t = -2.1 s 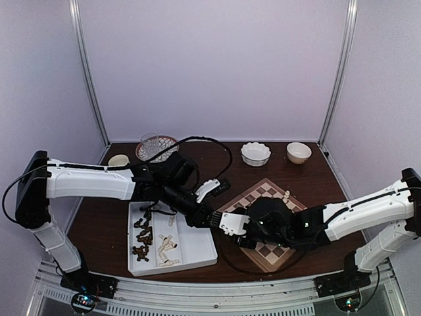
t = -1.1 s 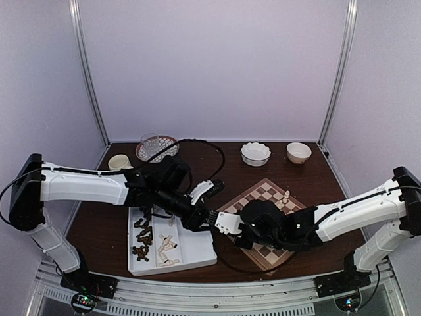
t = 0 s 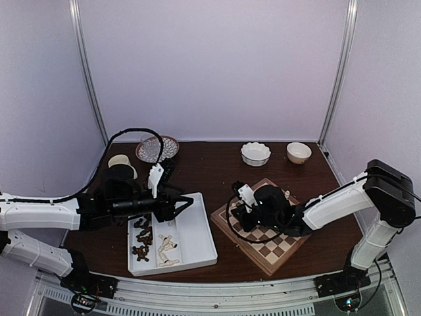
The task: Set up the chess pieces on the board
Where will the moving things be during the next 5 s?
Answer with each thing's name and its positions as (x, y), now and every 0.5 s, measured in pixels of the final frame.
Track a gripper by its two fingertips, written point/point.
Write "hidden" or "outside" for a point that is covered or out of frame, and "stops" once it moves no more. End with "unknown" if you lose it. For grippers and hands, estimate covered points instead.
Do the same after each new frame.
cream chess piece: hidden hidden hidden hidden hidden (237, 215) (237, 215) (237, 215) (238, 214) hidden (288, 194)
robot's right gripper: (233, 212)/(235, 210) (232, 212)/(237, 209) (230, 214)/(238, 208) (232, 206)/(245, 197) (232, 192)/(253, 182) (233, 208)/(246, 200) (235, 211)/(243, 206) (235, 213)/(241, 209) (237, 211)/(240, 209) (265, 189)/(268, 187) (292, 183)/(296, 181)

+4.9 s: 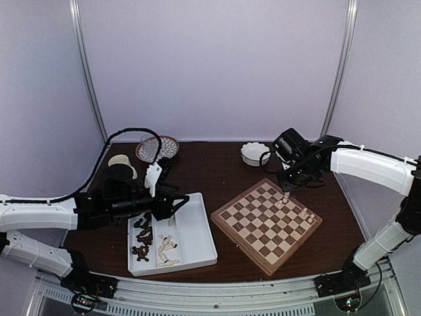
cream chess piece: (287, 193) (293, 198) (292, 200) (292, 200) (293, 201) (293, 201) (293, 201) (293, 201) hidden hidden hidden
robot's left gripper: (179, 188)/(188, 198) (180, 190)/(189, 199) (180, 190)/(189, 200) (180, 190)/(189, 200) (180, 190)/(189, 200) (180, 190)/(189, 199) (177, 187)/(188, 196) (166, 195)/(175, 197) (163, 204)/(170, 204) (167, 222)/(174, 224) (164, 221)/(170, 222)
robot's right gripper: (286, 183)/(289, 182) (296, 192)/(299, 191) (293, 195)/(296, 195) (291, 198)/(295, 197) (291, 199)/(294, 198) (289, 197)/(299, 195) (263, 188)/(274, 181) (246, 183)/(257, 176) (250, 176)/(262, 171) stops

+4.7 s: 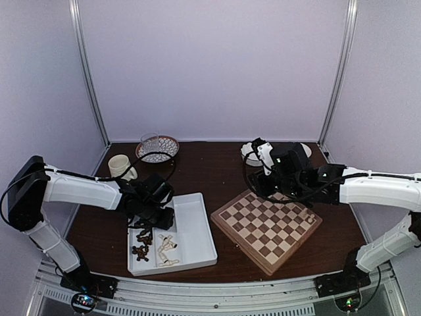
cream chess pawn: hidden hidden hidden (166, 201) (179, 204) (197, 209) (203, 221) (203, 223) hidden hidden hidden
cream chess pawn: hidden hidden hidden hidden hidden (192, 216) (196, 226) (197, 227) (187, 218) (176, 208) (167, 200)
robot's left gripper: (166, 222)/(172, 224) (163, 222)/(171, 224) (162, 221)/(169, 223) (163, 218)/(166, 219) (169, 212)/(171, 213) (188, 220)/(189, 222) (194, 231)/(194, 233) (195, 232)/(195, 234) (193, 228)/(194, 230) (167, 204)/(169, 206) (164, 205)/(166, 206)
robot's right gripper: (249, 177)/(261, 172) (249, 178)/(260, 172) (248, 179)/(259, 173) (246, 180)/(257, 174) (223, 196)/(231, 188) (208, 218)/(212, 209) (208, 219)/(211, 211) (206, 222)/(208, 217) (207, 218)/(208, 215) (235, 186)/(238, 184) (270, 194)/(272, 193)

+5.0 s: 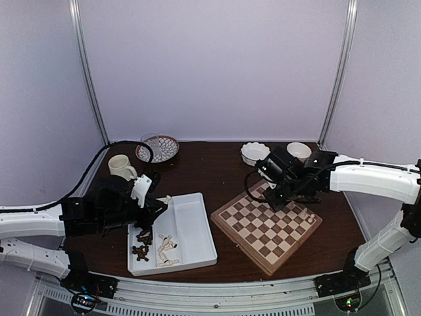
cream chess pawn: (167, 200) (168, 201) (168, 201) (168, 201) (167, 200) (166, 200) (167, 200) (167, 201) (177, 212) hidden hidden
robot's left gripper: (164, 205)/(166, 206) (164, 205)/(166, 207) (164, 205)/(166, 207) (164, 205)/(166, 207) (164, 205)/(166, 206) (163, 205)/(165, 207) (163, 205)/(165, 207) (164, 206)/(166, 207) (174, 216)/(175, 218) (187, 218)/(189, 220) (211, 211)/(212, 213)
robot's right gripper: (272, 197)/(275, 195) (289, 214)/(293, 212) (298, 217)/(302, 215) (303, 217)/(310, 216) (297, 220)/(304, 218) (303, 220)/(306, 220) (304, 221)/(308, 220) (301, 220)/(310, 216) (248, 192)/(258, 184) (229, 188)/(245, 170) (221, 230)/(227, 203)

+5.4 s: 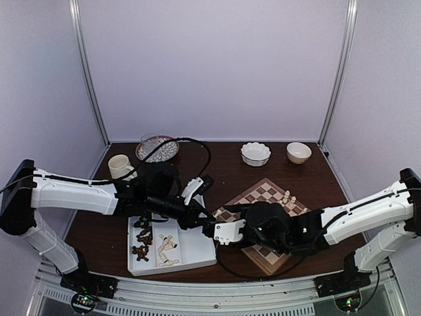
robot's left gripper: (213, 220)/(214, 221) (215, 231)/(216, 232) (215, 230)/(216, 232) (216, 231)/(217, 232) (215, 231)/(216, 233) (200, 213)/(207, 225) (192, 211)/(196, 228) (190, 209)/(191, 228) (194, 218)/(194, 229) (196, 222)/(196, 225) (196, 221)/(197, 225)
robot's right gripper: (222, 229)/(225, 208) (220, 229)/(220, 213) (222, 232)/(221, 217) (222, 232)/(220, 221) (221, 229)/(220, 225) (223, 224)/(224, 219) (211, 218)/(212, 213) (195, 237)/(195, 232) (193, 233)/(193, 228) (193, 231)/(194, 226) (199, 232)/(202, 216)

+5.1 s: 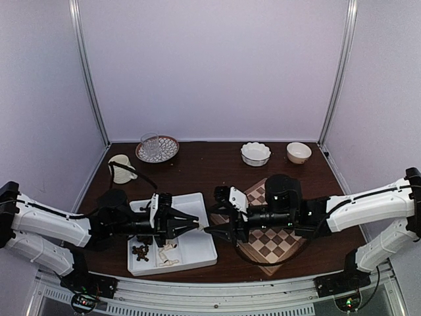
cream chess pawn: (200, 226) (221, 223) (240, 219) (244, 223) (247, 226) stops
robot's left gripper: (198, 221)/(198, 224) (222, 217)/(223, 220) (247, 211)/(248, 213) (250, 221)/(251, 223) (248, 219)/(251, 227) (237, 195)/(245, 210) (204, 185)/(217, 201) (185, 186)/(200, 201) (180, 184)/(195, 199) stops
robot's right gripper: (205, 230)/(208, 211) (237, 189)/(254, 173) (254, 179)/(273, 169) (254, 180)/(274, 170) (255, 180)/(274, 169) (265, 161)/(292, 154) (239, 185)/(264, 172) (237, 214)/(247, 205) (243, 220)/(251, 212) (244, 226)/(250, 219) (246, 227)/(249, 224)

